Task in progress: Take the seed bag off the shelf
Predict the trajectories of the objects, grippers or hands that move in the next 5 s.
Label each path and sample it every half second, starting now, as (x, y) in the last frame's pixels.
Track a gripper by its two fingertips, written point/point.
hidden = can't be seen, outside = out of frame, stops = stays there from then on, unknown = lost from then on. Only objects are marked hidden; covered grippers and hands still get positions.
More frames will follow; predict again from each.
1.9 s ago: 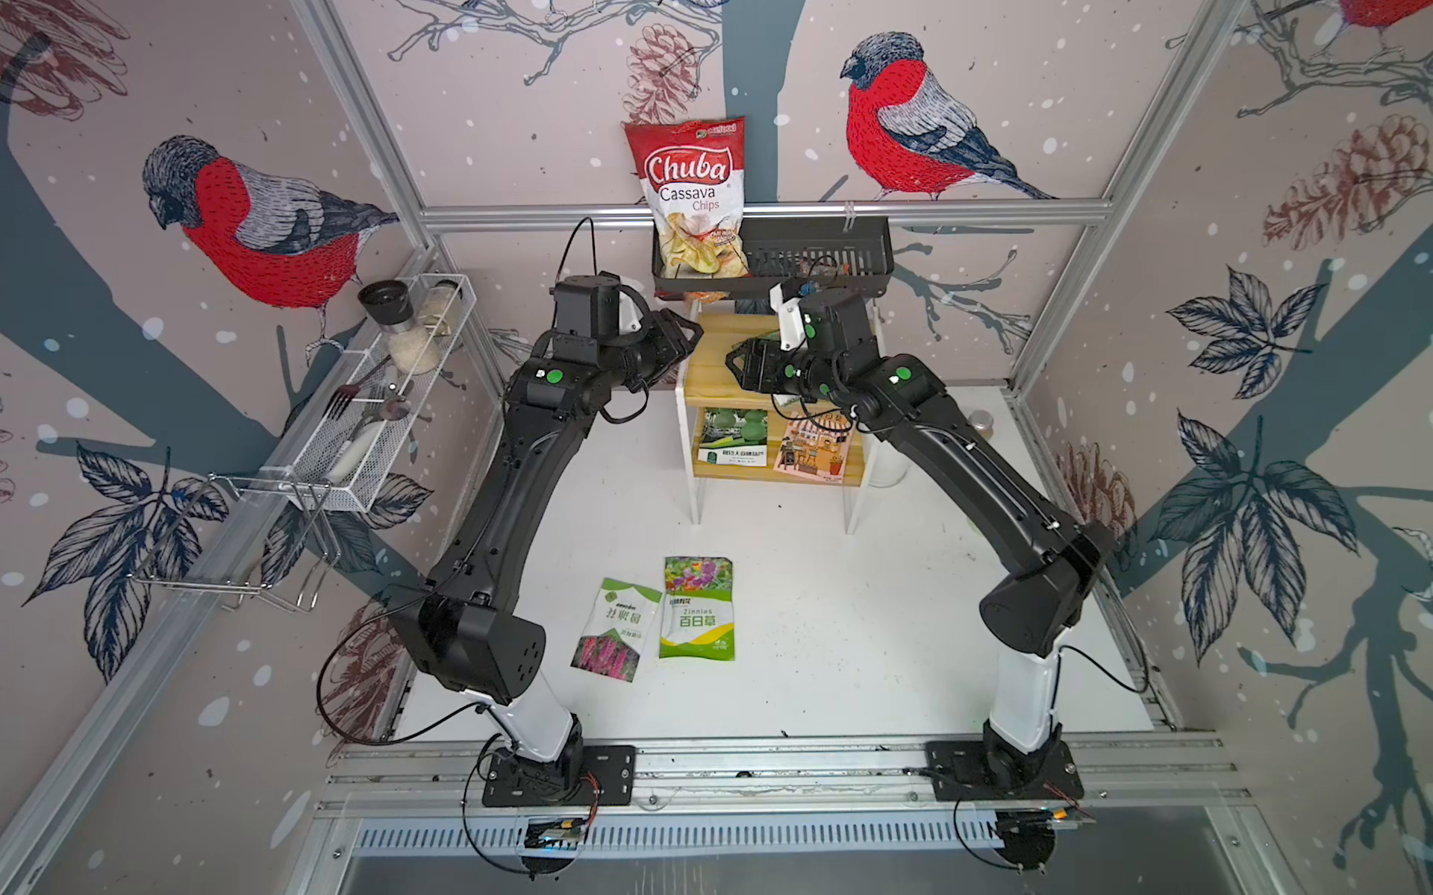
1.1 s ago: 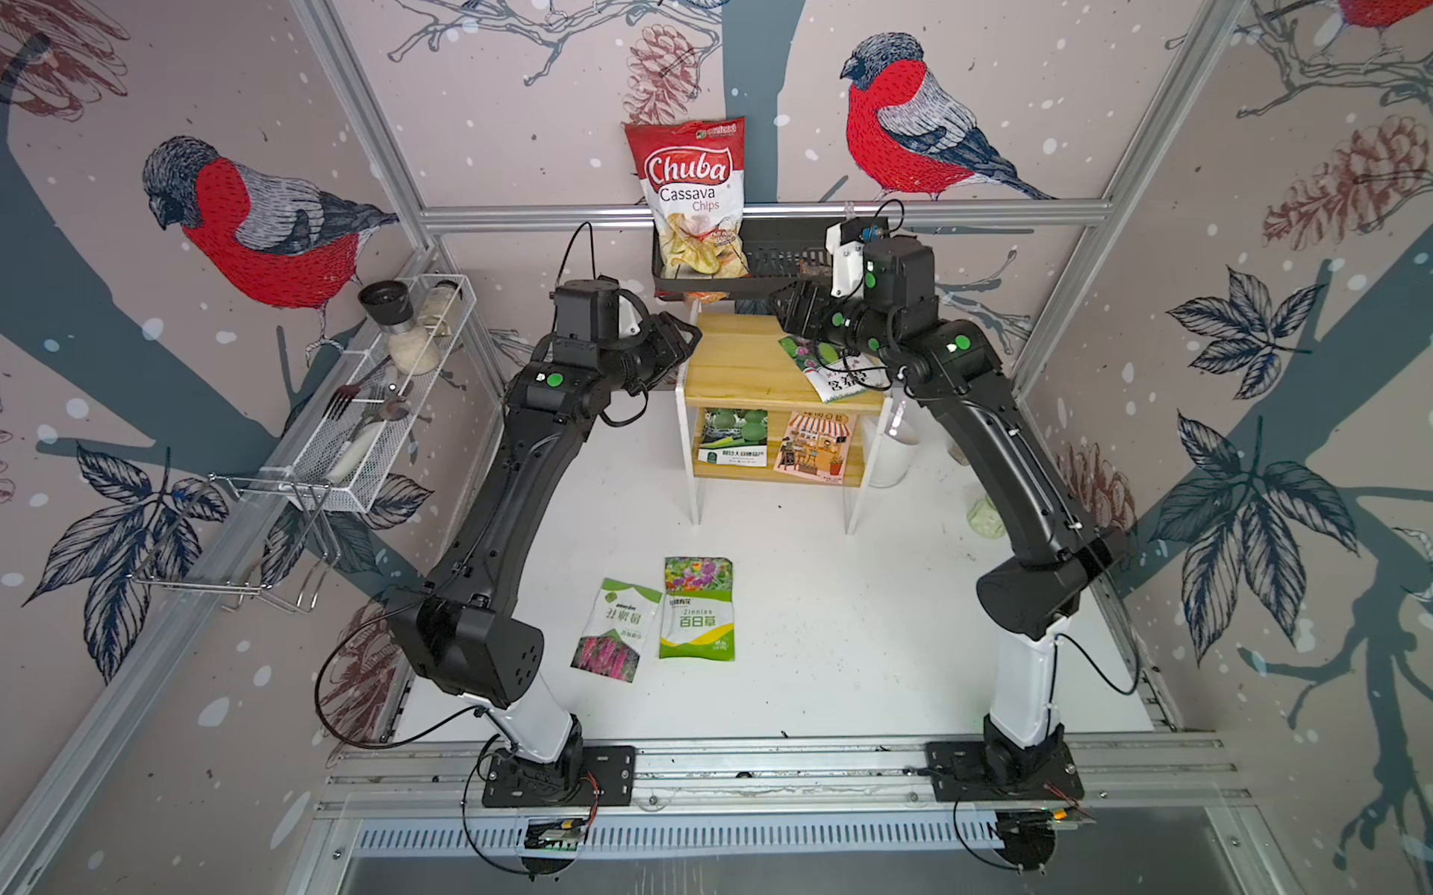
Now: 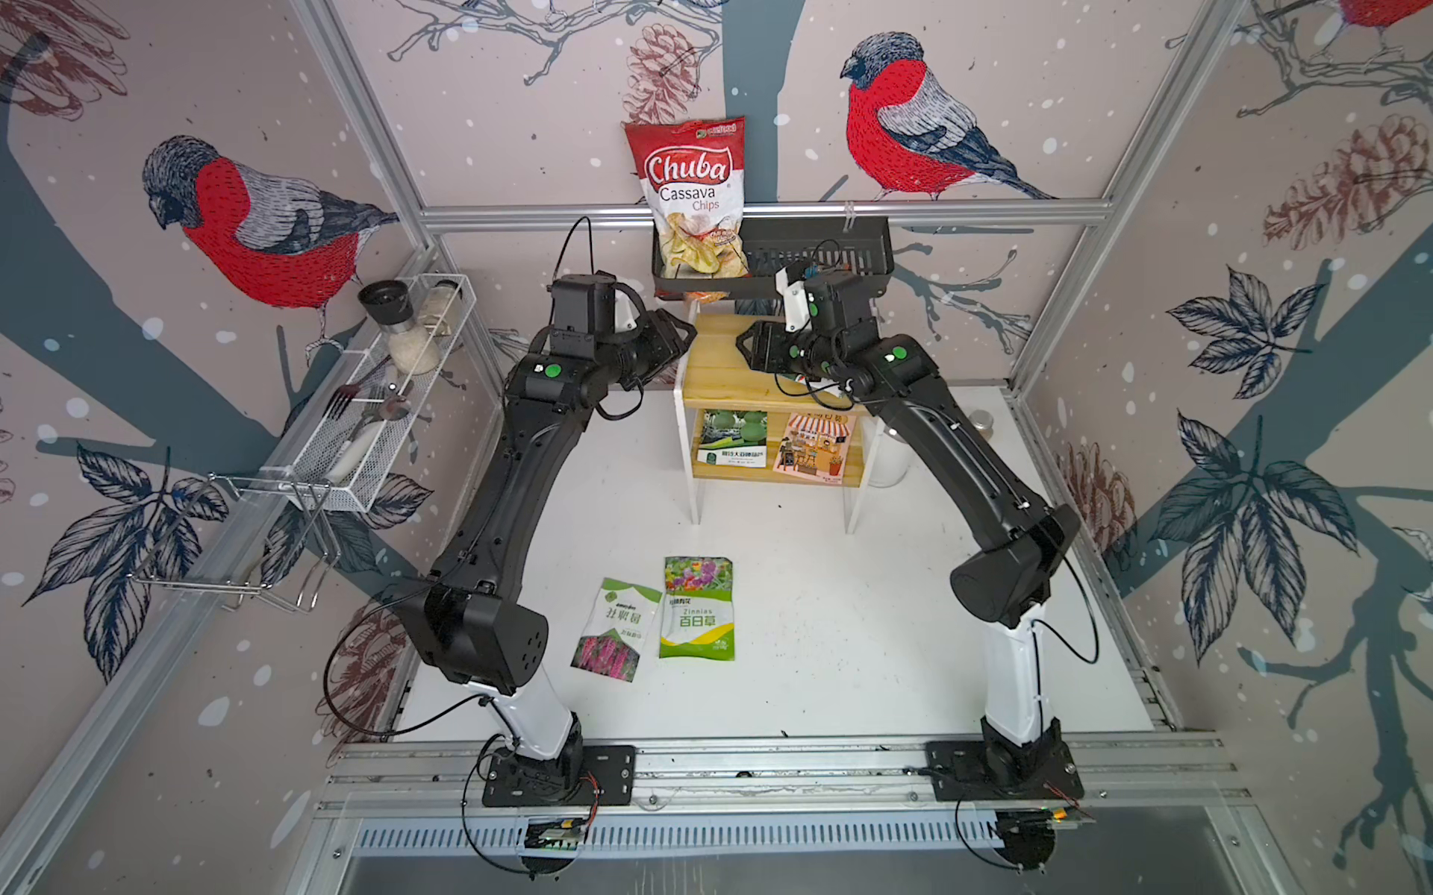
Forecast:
robot's left gripper: (671, 349)/(694, 330) (678, 357)/(701, 337) (697, 337)/(723, 320) (692, 329)/(721, 312) (690, 332)/(719, 315) (655, 362)/(683, 345) (652, 380)/(678, 363) (648, 385)/(673, 368) stops
robot's right gripper: (735, 345)/(766, 348) (735, 361)/(769, 361) (780, 330)/(827, 350) (809, 391)/(842, 430) (800, 367)/(827, 414) (780, 372)/(805, 423) (790, 374)/(812, 427) (801, 378)/(822, 429) (806, 381)/(825, 425) (811, 375)/(834, 427) (803, 368)/(822, 414)

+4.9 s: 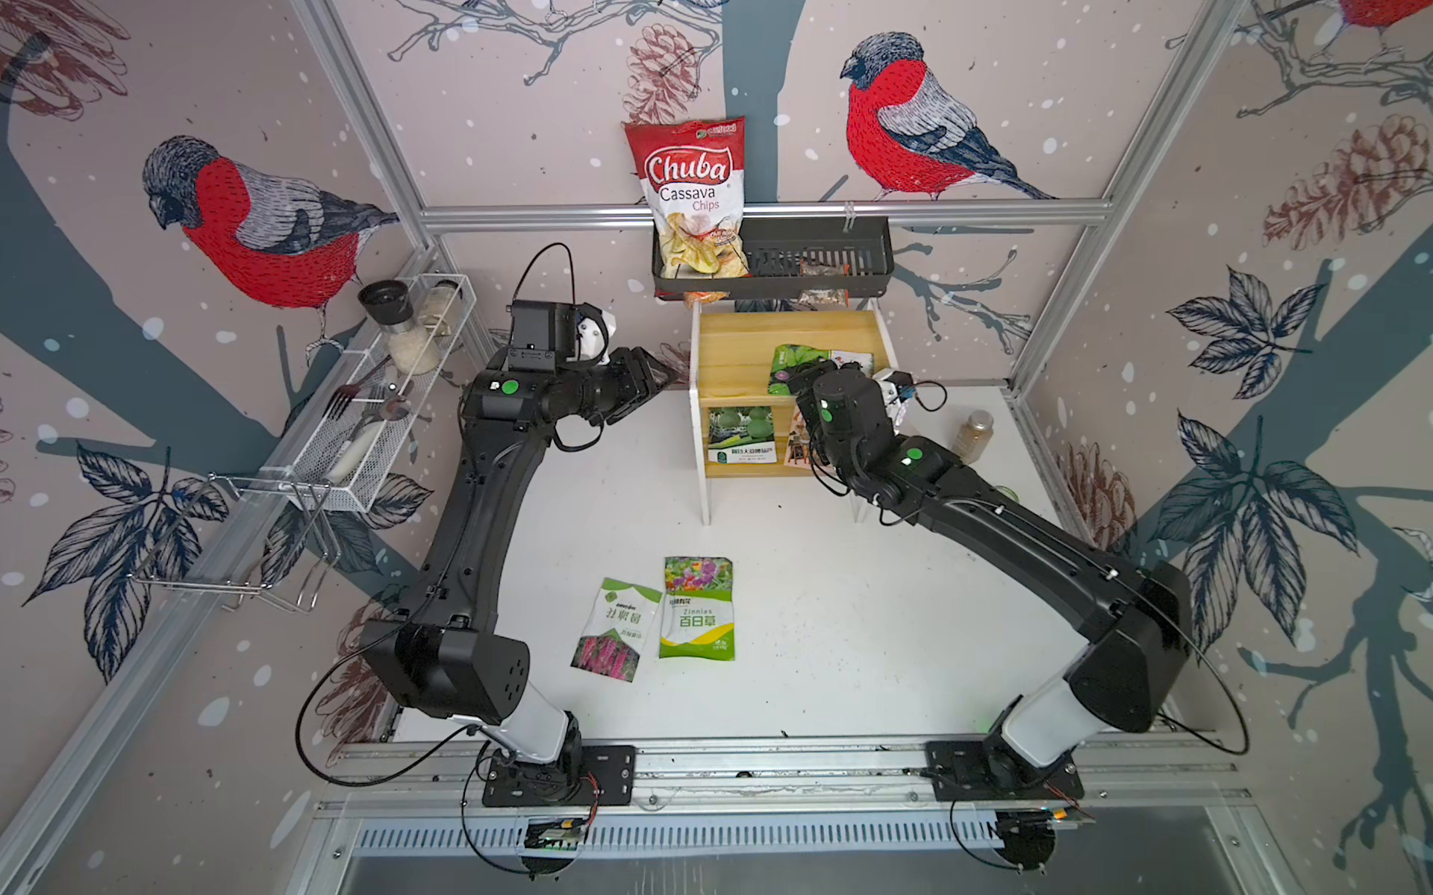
robot's right gripper: (801, 365)/(823, 416) (815, 381)/(830, 416) (819, 378)/(831, 404) (829, 380)/(837, 401) (814, 354)/(831, 398) (814, 366)/(824, 392) (820, 367)/(825, 383) (821, 371)/(828, 392) (815, 375)/(824, 399) (820, 386)/(825, 399) (825, 390)/(830, 407)

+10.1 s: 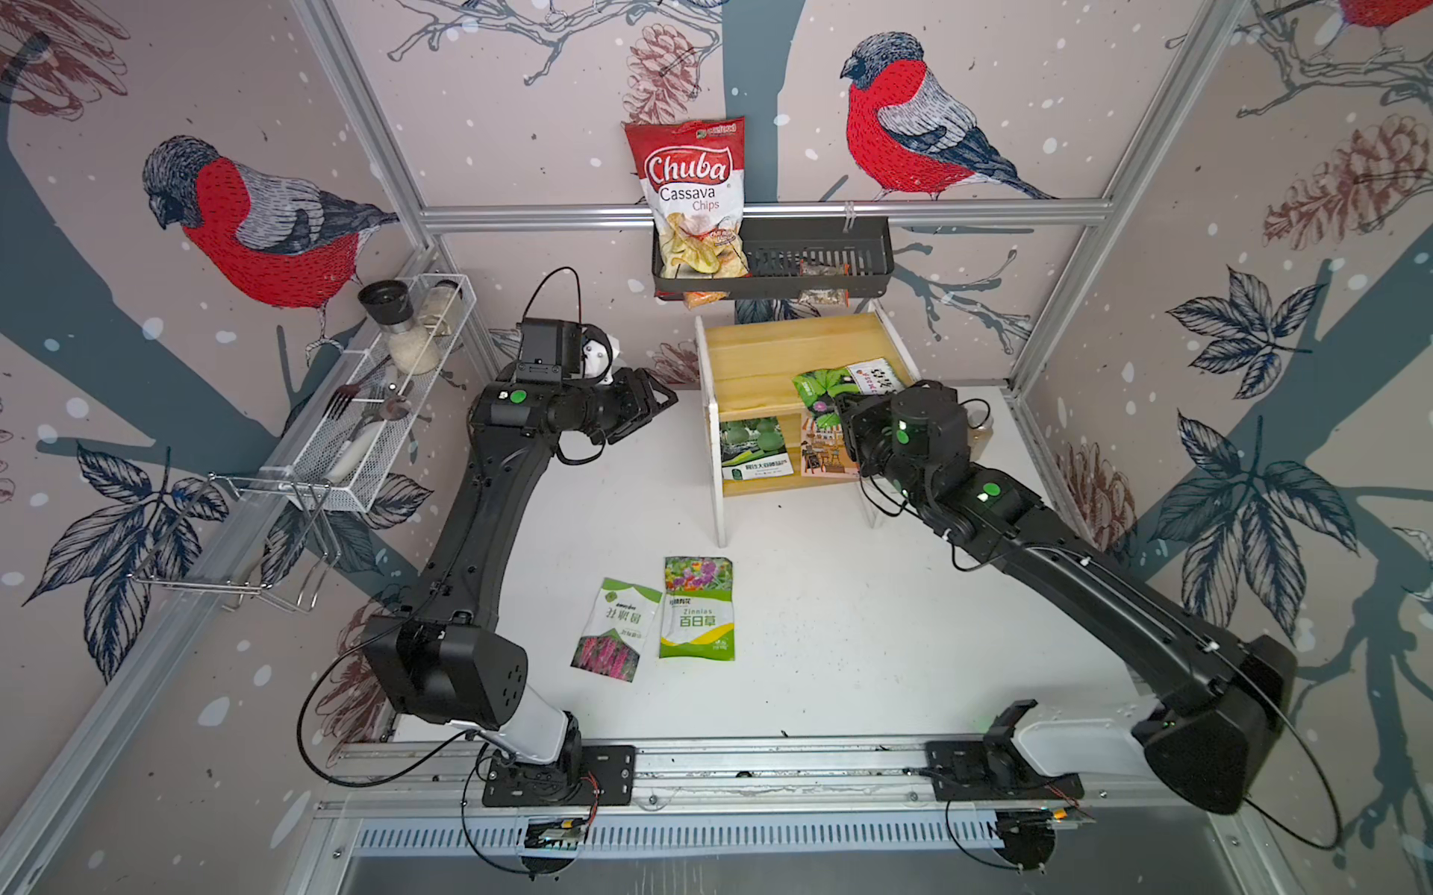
white and green seed bag with pink flowers: (849, 394) (849, 401) (847, 405) (849, 404) (850, 403) (845, 406) (830, 415) (821, 514) (809, 633) (780, 622) (775, 620)
robot's left gripper: (651, 415)/(676, 397) (651, 415)/(676, 397) (651, 415)/(676, 398) (651, 416)/(676, 398) (651, 416)/(676, 398) (651, 415)/(676, 397) (644, 404)/(669, 386) (623, 406)/(650, 388) (653, 425)/(682, 406) (654, 421)/(684, 402) (676, 378)/(714, 361)
robot's right gripper: (840, 393)/(842, 407) (839, 396)/(843, 415) (839, 394)/(843, 427) (846, 397)/(847, 424) (844, 409)/(844, 417) (850, 396)/(850, 399) (832, 382)/(832, 384) (824, 545)/(825, 546) (818, 646)/(820, 647) (791, 617)/(813, 620) (786, 558)/(835, 573)

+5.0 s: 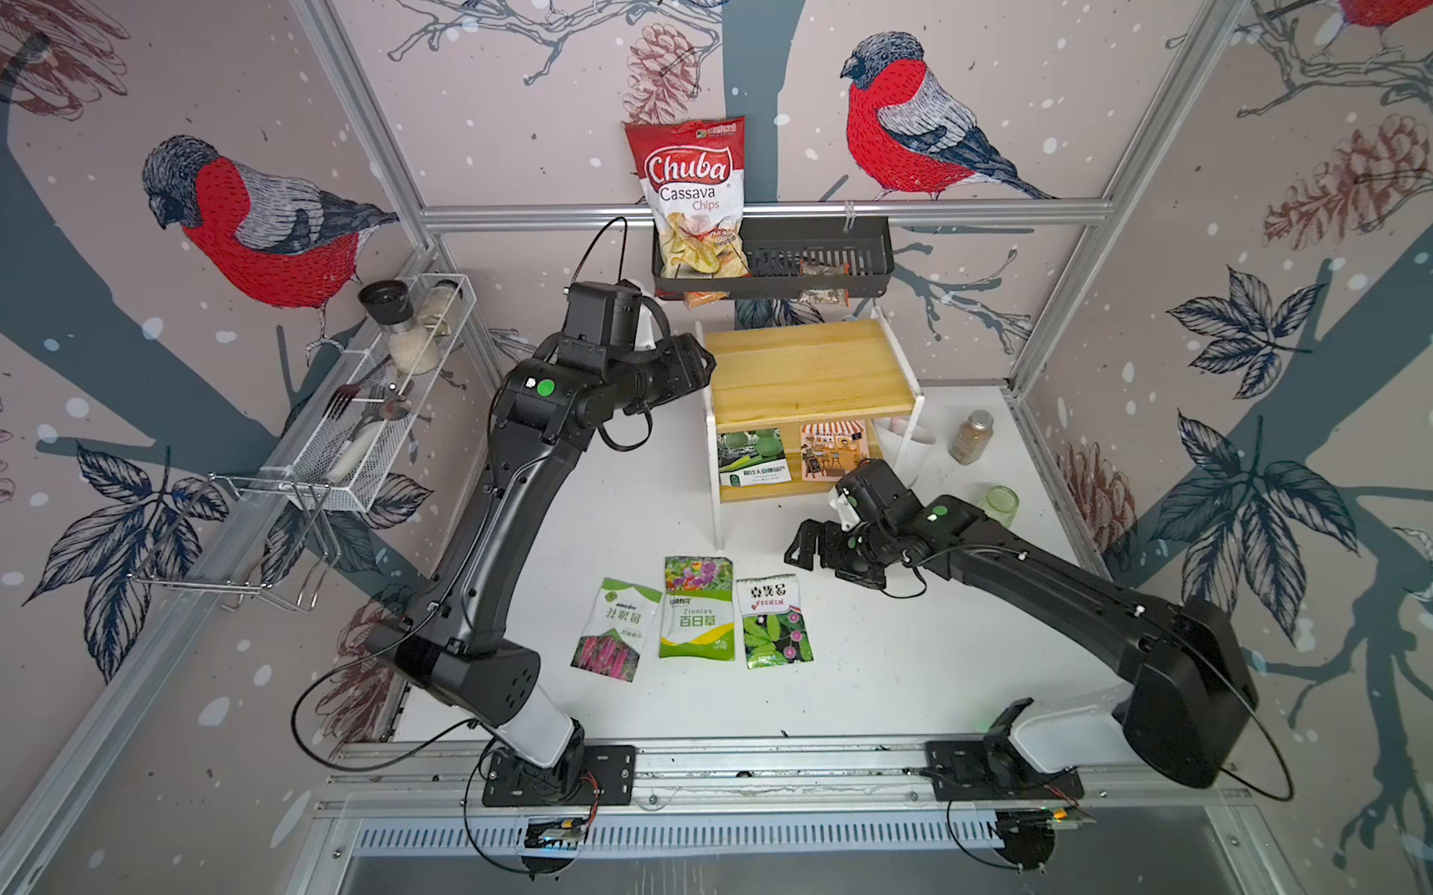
orange striped seed bag: (831, 445) (831, 445) (808, 445) (808, 445) (808, 445) (808, 445) (808, 445) (807, 447) (803, 451) stops
small wooden shelf with white frame: (806, 421) (806, 421) (777, 418) stops
robot's left gripper: (676, 378)/(714, 361) (670, 388)/(710, 375) (637, 383)/(677, 370) (626, 413)/(671, 396) (632, 427)/(676, 411) (637, 429)/(680, 414) (632, 432)/(675, 419) (626, 445)/(669, 431) stops
robot's right gripper: (786, 559)/(835, 573) (784, 544)/(833, 563) (781, 529)/(827, 550) (751, 500)/(792, 529) (788, 500)/(818, 540) (809, 479)/(831, 521) (790, 463)/(810, 504) (779, 478)/(797, 516) (777, 481)/(797, 517) (792, 460)/(812, 504) (783, 473)/(804, 512)

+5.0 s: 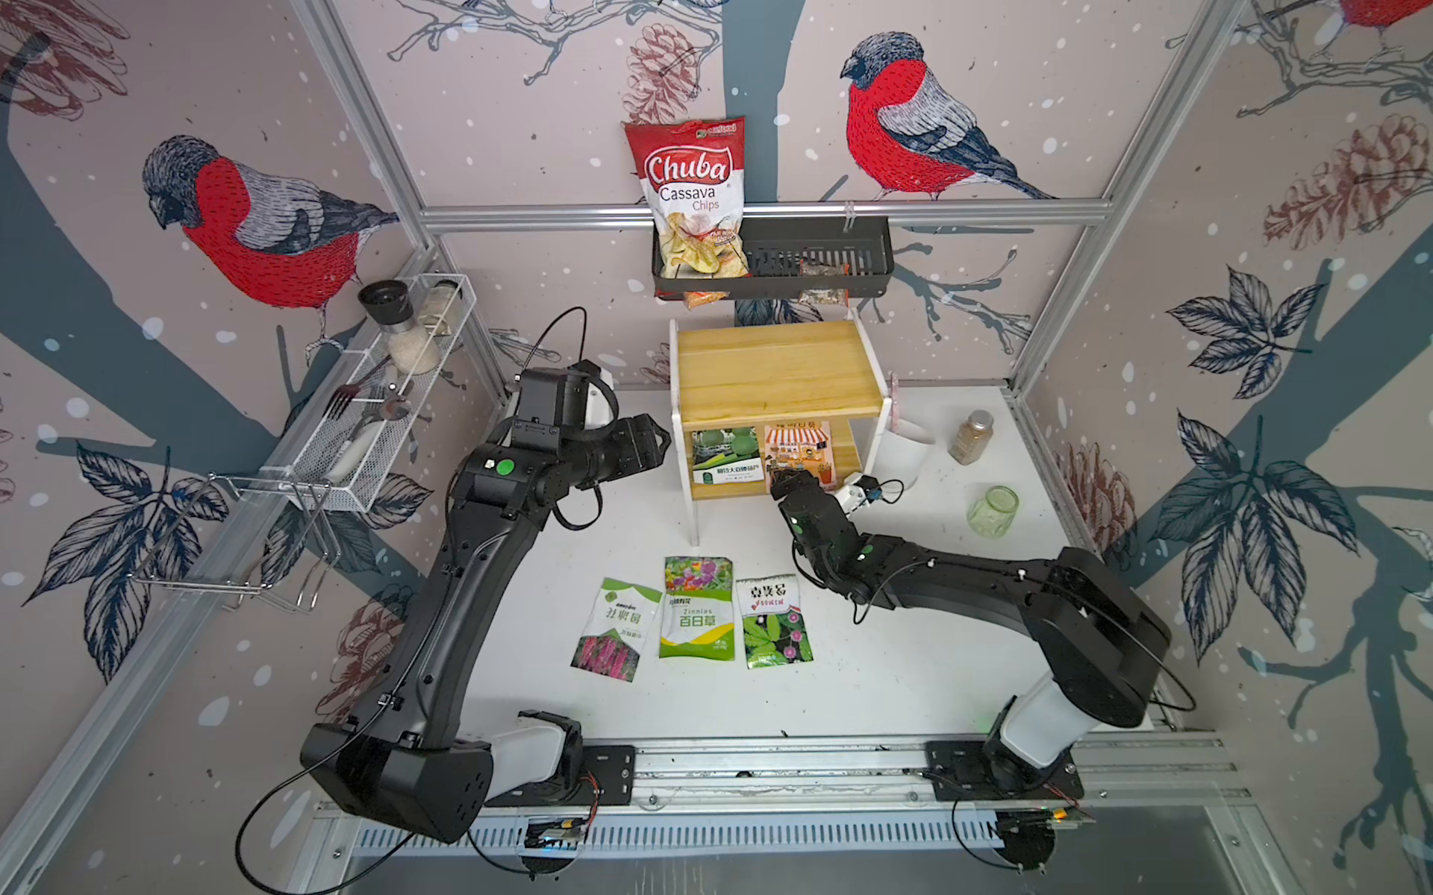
orange striped seed bag: (797, 454) (797, 454) (797, 454) (797, 455) (797, 456) (797, 456) (797, 456) (800, 452) (806, 455) (832, 480) (893, 557)
robot's right gripper: (783, 473)/(804, 512) (787, 484)/(804, 515) (783, 470)/(805, 512) (785, 469)/(801, 500) (785, 476)/(798, 500) (786, 476)/(795, 493) (789, 483)/(792, 489) (791, 479)/(794, 484) (795, 482)/(796, 484) (824, 505)/(824, 507) (900, 589)/(901, 592)

